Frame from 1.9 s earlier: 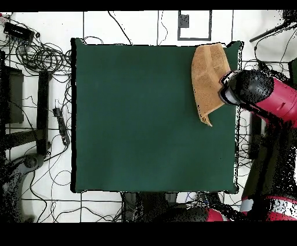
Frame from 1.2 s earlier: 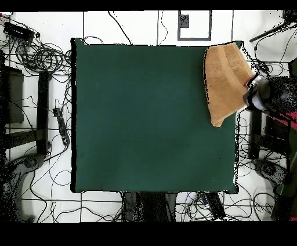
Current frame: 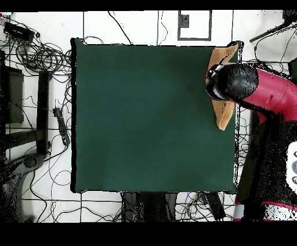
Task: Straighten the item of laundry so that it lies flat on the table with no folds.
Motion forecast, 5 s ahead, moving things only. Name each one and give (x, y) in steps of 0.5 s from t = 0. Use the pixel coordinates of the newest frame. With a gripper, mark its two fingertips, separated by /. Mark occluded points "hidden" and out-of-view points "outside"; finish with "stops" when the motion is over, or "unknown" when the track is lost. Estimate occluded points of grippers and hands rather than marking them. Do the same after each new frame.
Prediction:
tan towel: (221, 85) (219, 86) (216, 87) (211, 86) (205, 84) (203, 85) (196, 86) (187, 87) (180, 87) (180, 87) (182, 86)
gripper: (223, 78)/(223, 78) (215, 85)/(215, 85) (208, 86)/(208, 86) (193, 86)/(193, 86) (188, 90)/(188, 90) (183, 94)/(183, 94) (171, 95)/(171, 95) (156, 93)/(156, 93) (147, 92)/(147, 92) (150, 92)/(150, 92) (161, 92)/(161, 92)

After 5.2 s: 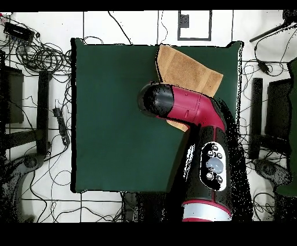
tan towel: (184, 86) (181, 86) (178, 84) stops
gripper: (165, 92)/(165, 92) (156, 89)/(156, 89) (149, 86)/(149, 86) (154, 87)/(155, 88) (150, 82)/(159, 88) (160, 81)/(169, 88) (220, 81)/(227, 89) (246, 80)/(253, 88) (233, 75)/(240, 82) (226, 69)/(234, 75) (211, 64)/(218, 70)

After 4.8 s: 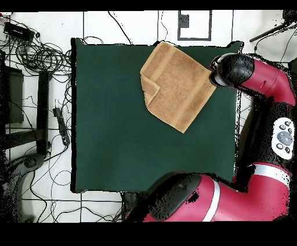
gripper: (217, 66)/(225, 72) (197, 63)/(205, 68) (184, 64)/(192, 69) (181, 69)/(189, 74) (167, 69)/(176, 73) (163, 70)/(171, 74) (168, 76)/(176, 80) (163, 80)/(172, 85) (152, 80)/(160, 83) (147, 79)/(155, 83) (167, 78)/(176, 83)

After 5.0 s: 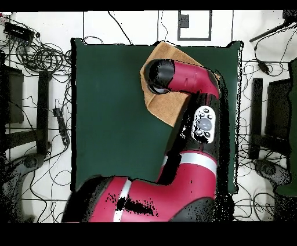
gripper: (166, 78)/(174, 83) (181, 73)/(189, 78) (170, 72)/(178, 76) (167, 79)/(174, 83) (164, 80)/(172, 84) (152, 79)/(160, 82) (149, 77)/(157, 81) (150, 78)/(157, 82) (148, 79)/(155, 84) (146, 85)/(154, 91) (147, 83)/(154, 90)

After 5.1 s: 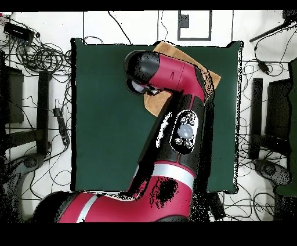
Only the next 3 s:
gripper: (147, 83)/(154, 90) (164, 80)/(172, 86) (169, 79)/(176, 85) (164, 85)/(171, 91) (154, 88)/(160, 94) (141, 87)/(147, 94) (149, 83)/(154, 90)

